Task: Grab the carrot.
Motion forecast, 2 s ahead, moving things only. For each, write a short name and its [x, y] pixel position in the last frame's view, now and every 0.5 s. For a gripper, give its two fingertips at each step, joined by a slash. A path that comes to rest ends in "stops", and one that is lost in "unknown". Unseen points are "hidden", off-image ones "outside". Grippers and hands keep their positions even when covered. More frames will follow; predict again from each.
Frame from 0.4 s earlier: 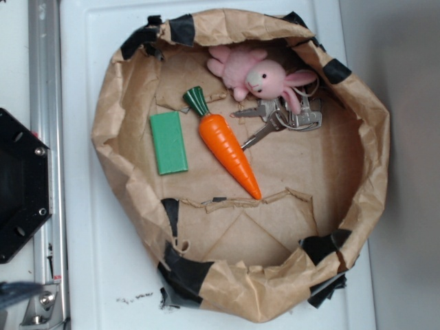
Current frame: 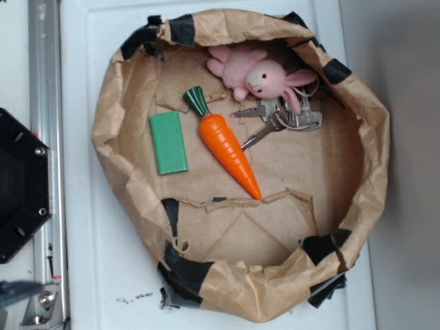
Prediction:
orange toy carrot: [223, 144] [223, 144] [223, 144] [228, 151] [232, 163]
green rectangular block: [168, 143] [168, 143] [168, 143] [168, 150] [167, 160]
black robot gripper: outside [164, 132]/[232, 122] [198, 142]/[258, 141] [215, 156]/[250, 146] [227, 172]/[248, 155]

